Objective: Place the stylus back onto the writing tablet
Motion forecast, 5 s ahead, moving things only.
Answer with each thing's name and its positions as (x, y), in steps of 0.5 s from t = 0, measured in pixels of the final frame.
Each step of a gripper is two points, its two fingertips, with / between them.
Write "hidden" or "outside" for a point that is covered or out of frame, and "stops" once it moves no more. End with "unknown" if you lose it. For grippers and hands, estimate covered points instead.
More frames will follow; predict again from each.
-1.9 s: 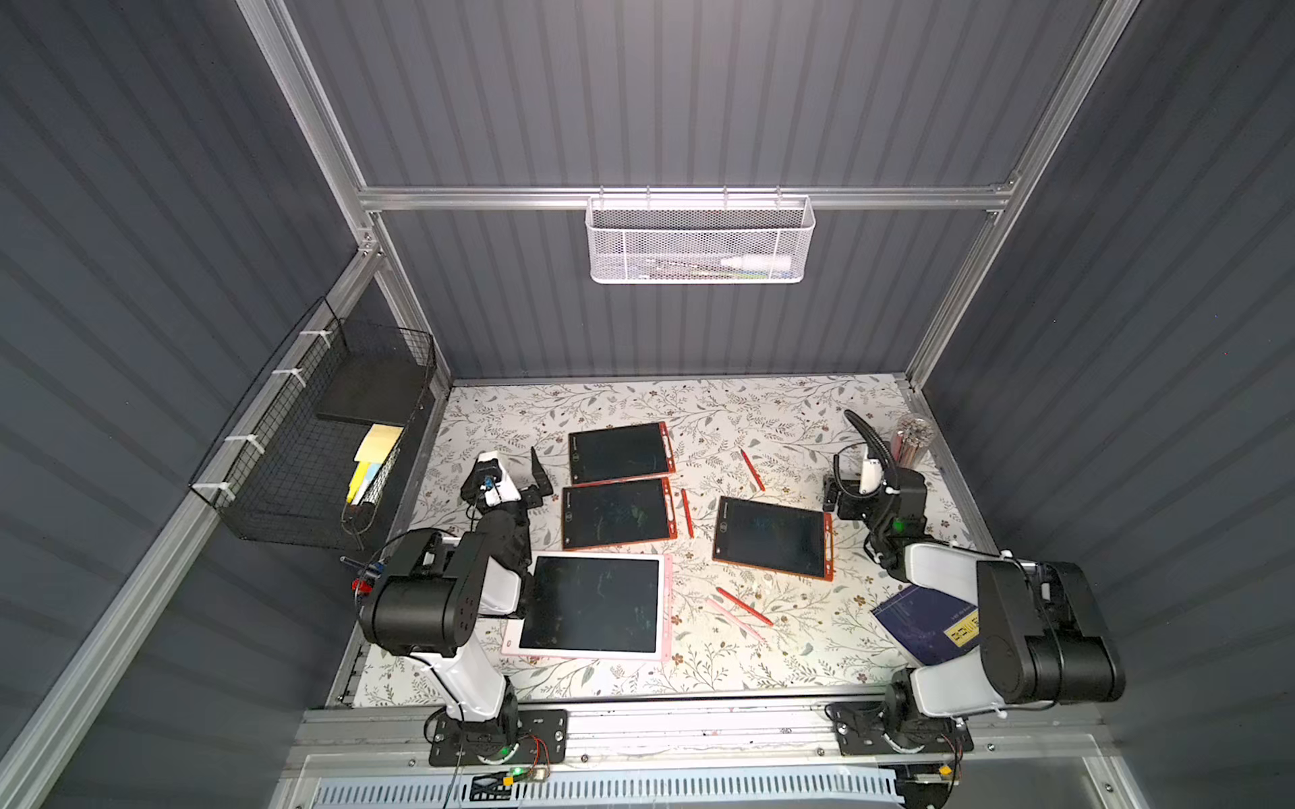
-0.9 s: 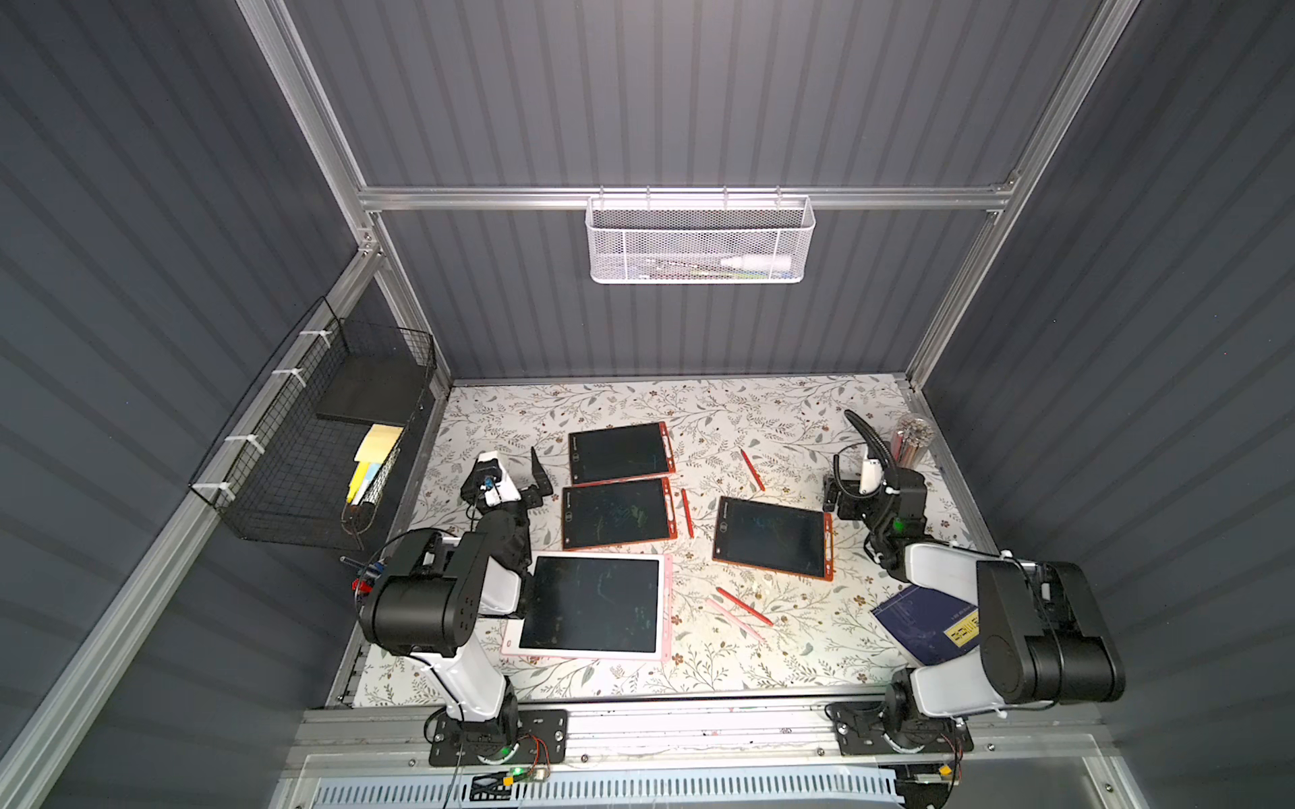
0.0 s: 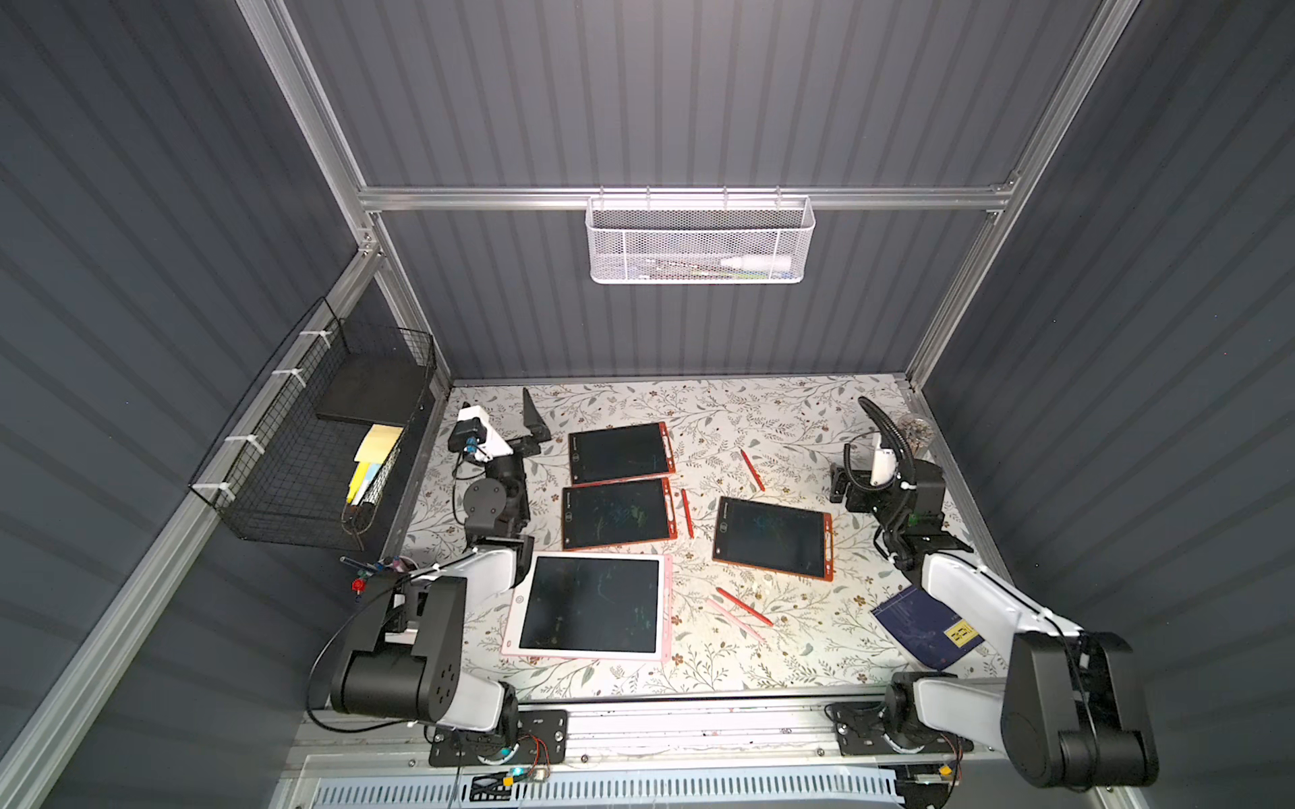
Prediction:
robot's left gripper: (470, 403)/(524, 390) (582, 291)/(633, 303) (616, 345)/(657, 368) (584, 403)/(630, 418) (586, 457)/(628, 460) (567, 454)/(611, 448) (566, 454)/(610, 448) (566, 454)/(610, 448) (568, 454)/(612, 449) (571, 453)/(615, 449) (578, 453)/(621, 453)
robot's right gripper: (833, 467)/(881, 468) (775, 453)/(822, 451) (733, 476)/(762, 476) (704, 484)/(726, 483) (691, 493)/(706, 491) (682, 504)/(696, 502) (682, 505)/(692, 503) (684, 503)/(691, 502) stops

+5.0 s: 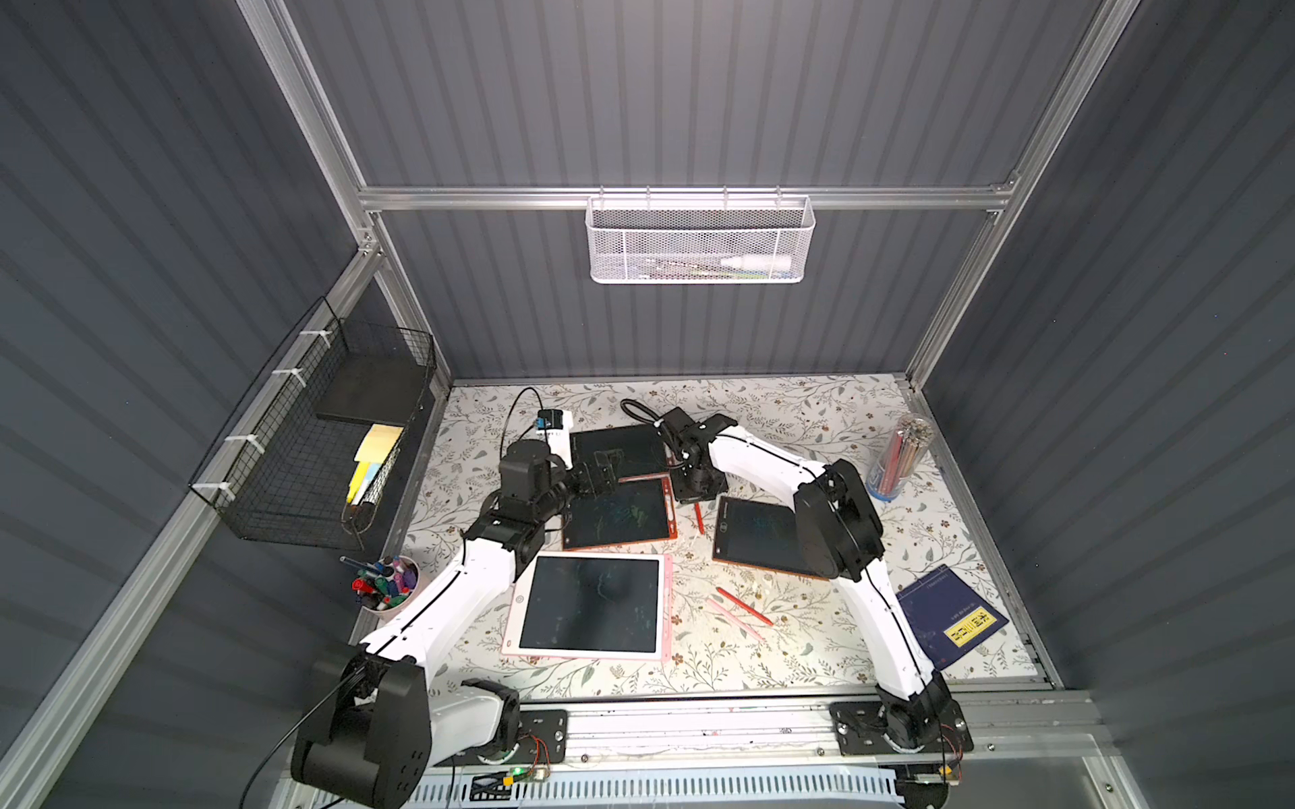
robot's left gripper: (578, 453)/(621, 453) (577, 453)/(621, 453) (571, 448)/(615, 447) (569, 443)/(613, 442) (573, 444)/(617, 444) (574, 445)/(618, 445) (575, 445)/(618, 445) (577, 445)/(621, 446) (597, 454)/(636, 462) stops

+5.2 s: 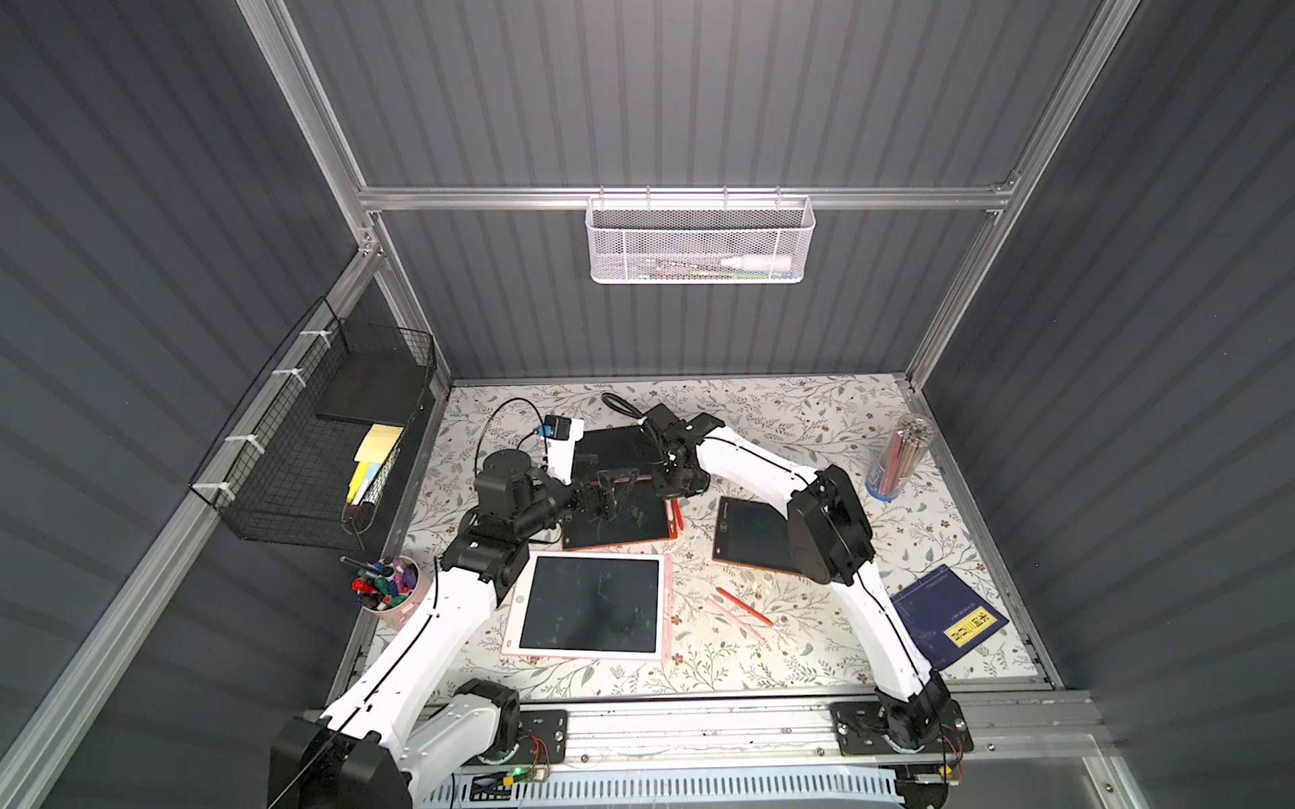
robot's left gripper: (598, 457)/(636, 471) (598, 456)/(636, 471) (598, 456)/(636, 471) (602, 458)/(639, 474) (605, 446)/(640, 461) (626, 457)/(634, 459) (678, 484)/(678, 484) (666, 489)/(666, 489) (673, 499)/(673, 499) (674, 487)/(675, 487) (670, 482)/(670, 482)
robot's right gripper: (669, 493)/(675, 493) (662, 493)/(668, 493) (663, 495)/(670, 495) (665, 495)/(674, 494) (682, 515)/(692, 514) (690, 521)/(708, 521) (707, 513)/(748, 505) (719, 522)/(760, 513) stops

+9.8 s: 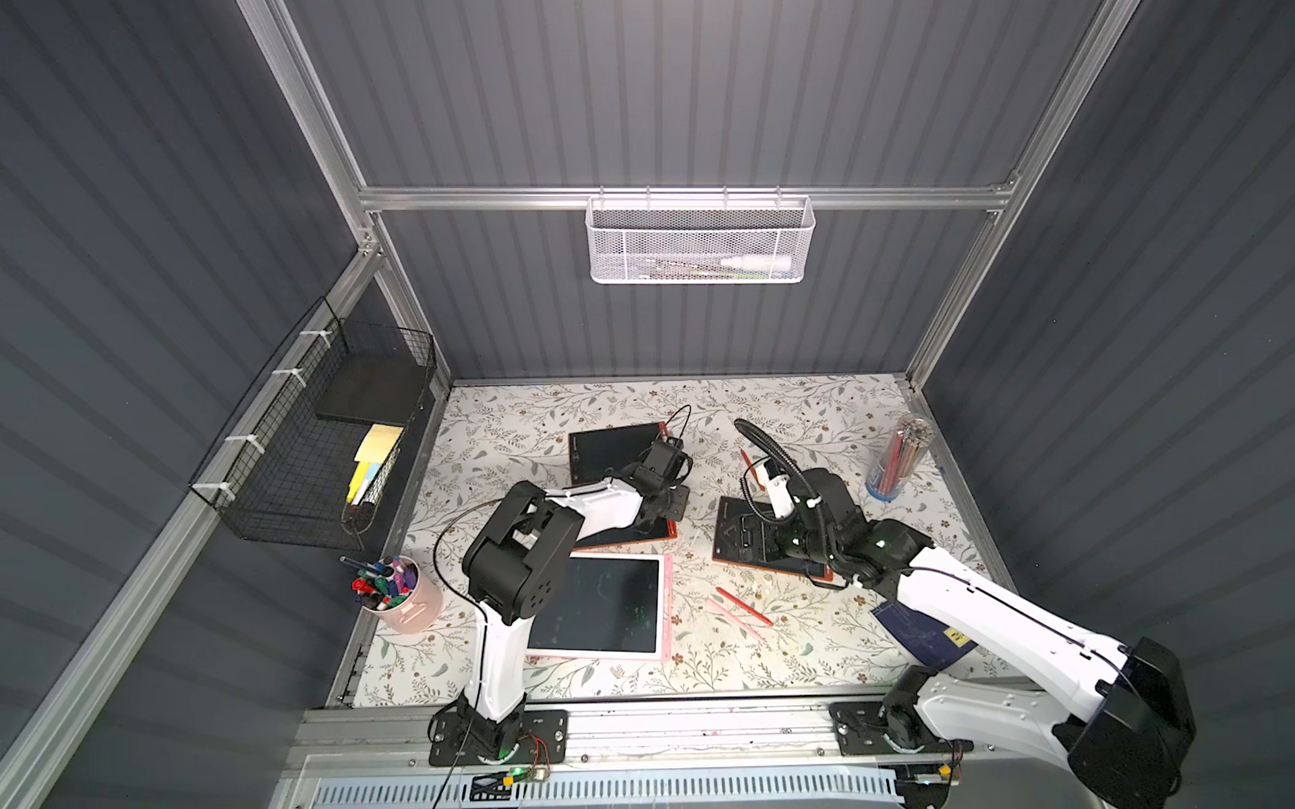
robot's left gripper: (670, 496)/(671, 496) (681, 469)/(682, 469) (671, 484)/(671, 484) (663, 507)/(663, 507) (667, 507)/(667, 507) stops

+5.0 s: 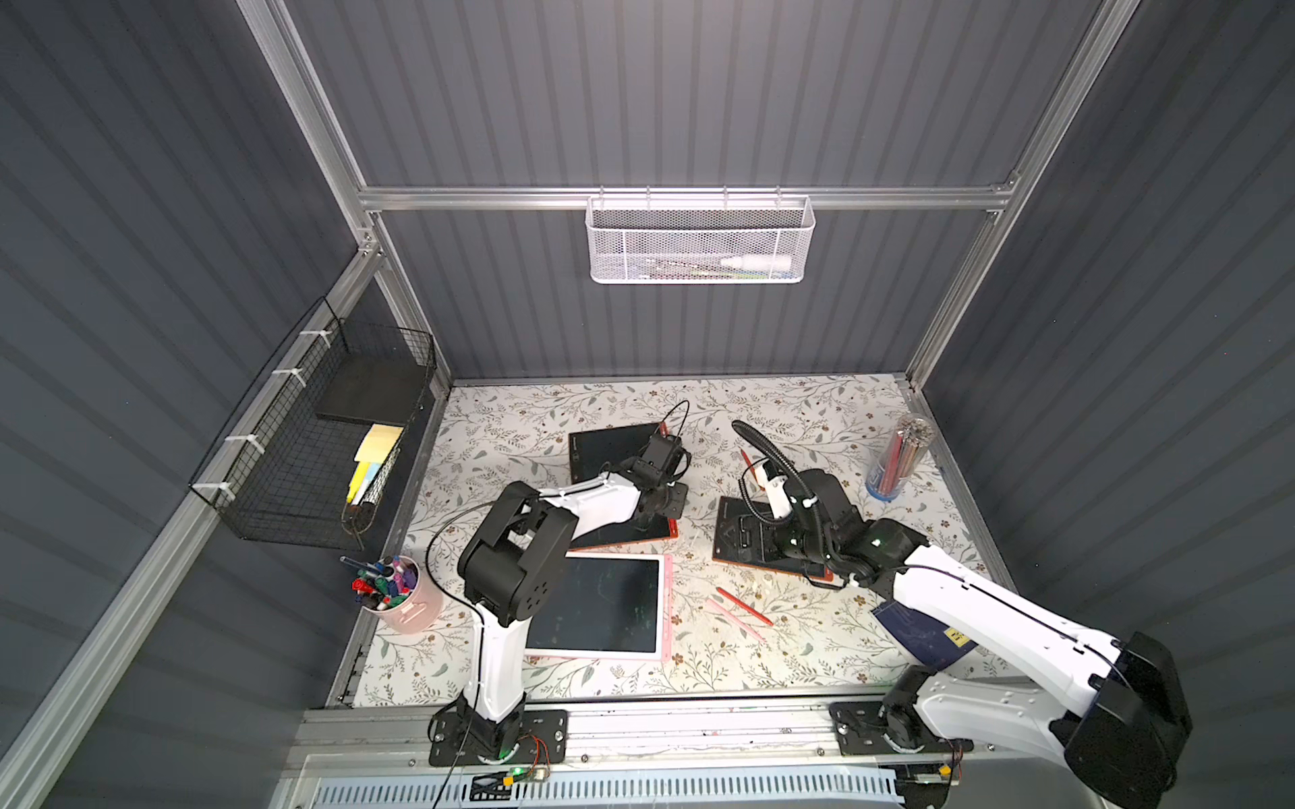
red stylus: (670, 514) (670, 514) (670, 514) (670, 514) (670, 514) (670, 514) (670, 514) (670, 514) (655, 515) (623, 518) (599, 519)
red-framed black writing tablet: (617, 512) (617, 512) (617, 512) (617, 512) (617, 512) (617, 512) (617, 512) (617, 512) (603, 513) (571, 514) (546, 515)
robot's left gripper: (671, 497)/(672, 497) (670, 499)/(670, 499) (667, 498)/(668, 498) (667, 498)/(667, 498) (680, 462)/(680, 462) (648, 405)/(651, 405) (621, 348)/(667, 357) (602, 332)/(653, 345) stops
robot's right gripper: (723, 532)/(766, 524) (723, 532)/(766, 525) (723, 532)/(766, 525) (726, 535)/(769, 527) (733, 530)/(776, 524) (724, 537)/(761, 534) (688, 531)/(723, 536) (666, 528)/(697, 538) (635, 506)/(663, 518) (595, 507)/(622, 517) (558, 511)/(583, 520)

